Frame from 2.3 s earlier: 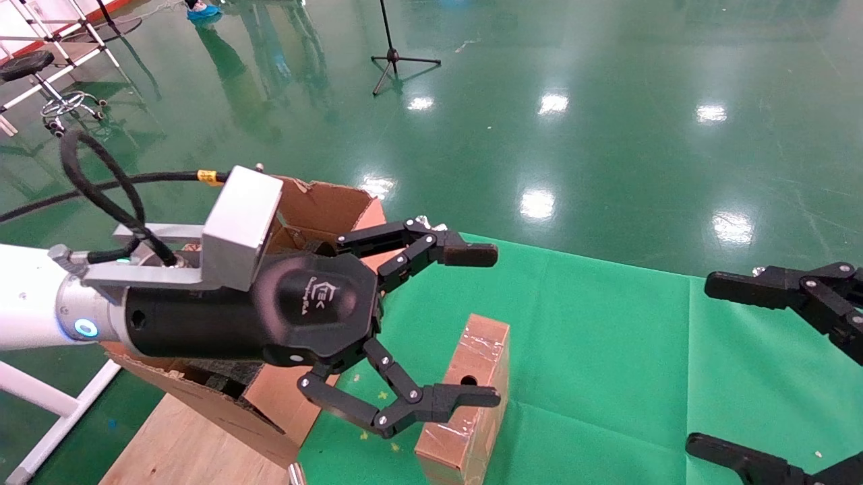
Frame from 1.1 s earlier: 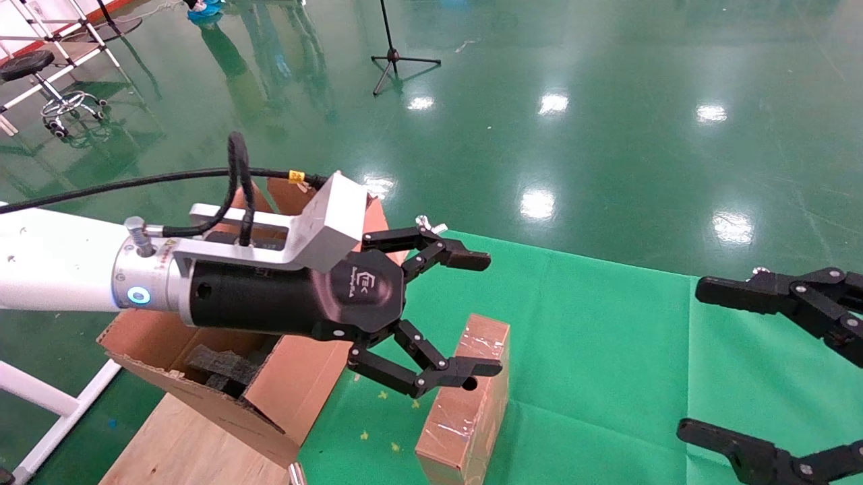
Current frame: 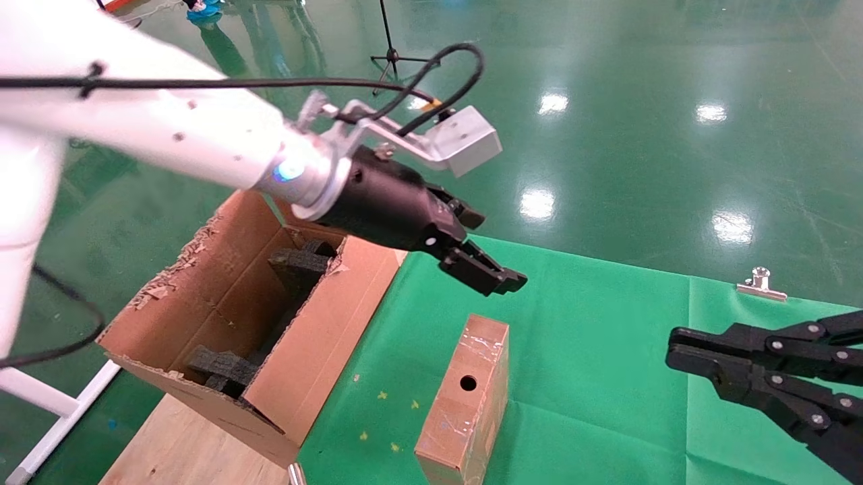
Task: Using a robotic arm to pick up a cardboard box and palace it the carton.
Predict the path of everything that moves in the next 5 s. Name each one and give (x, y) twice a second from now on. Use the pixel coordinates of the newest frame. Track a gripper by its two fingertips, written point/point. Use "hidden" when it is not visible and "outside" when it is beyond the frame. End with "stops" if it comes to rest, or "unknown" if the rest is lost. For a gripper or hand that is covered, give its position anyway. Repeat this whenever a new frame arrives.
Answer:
small taped cardboard box: (467, 408) (467, 408) (467, 408) (467, 408) (467, 408) (467, 408) (458, 386) (419, 339) (273, 253) (190, 253) (193, 250)
robot's left gripper: (529, 302)/(499, 246) (550, 346)/(495, 303) (547, 410)/(489, 364) (526, 426)/(471, 379) (523, 426)/(469, 379) (521, 423)/(472, 381) (513, 411)/(480, 383) (448, 271)/(435, 260) (257, 116)/(247, 108) (202, 225)/(194, 219) (203, 222)/(194, 216)
robot's right gripper: outside/(854, 467) outside/(852, 476) outside/(852, 476) outside/(852, 476) outside/(852, 476) outside/(854, 465) outside outside outside stops

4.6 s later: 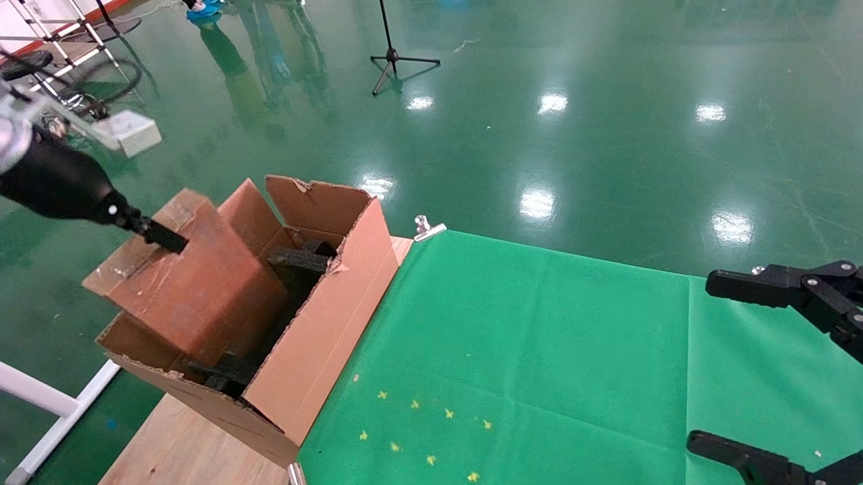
small taped cardboard box: (191, 279) (193, 243) (212, 292) (214, 297) (215, 301) (220, 305) (225, 309) (231, 309) (233, 307) (244, 316) (256, 328)
robot's left gripper: (202, 233)/(194, 227) (204, 224)/(196, 218) (210, 275)/(203, 270) (200, 282)/(193, 278) (210, 294)/(203, 289) (225, 307)/(218, 302) (227, 311)/(221, 308) (240, 305)/(234, 302) (244, 306)/(231, 299) (252, 301)/(227, 287) (286, 241)/(251, 224)

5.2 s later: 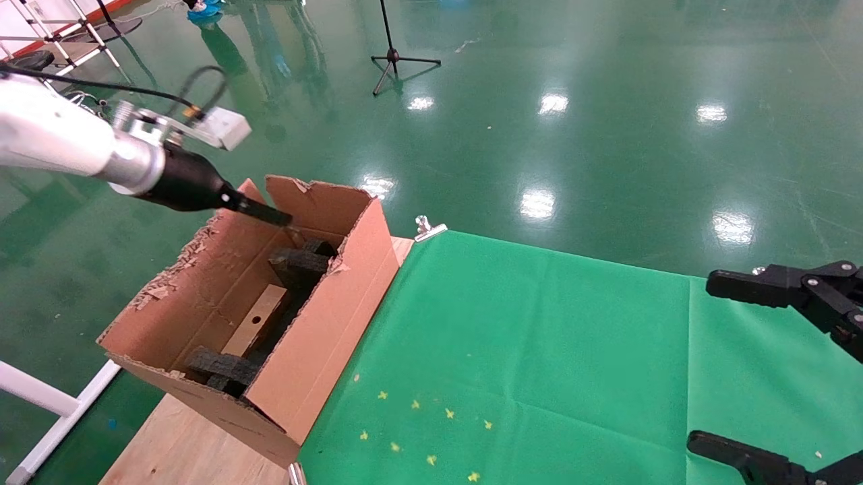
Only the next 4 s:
robot's left gripper: (294, 231)/(259, 211) (346, 251)/(316, 226) (423, 281)/(400, 248) (476, 310)/(459, 259) (498, 370)/(493, 277) (491, 454)/(499, 313) (493, 441)/(499, 307) (493, 436)/(499, 304) unknown

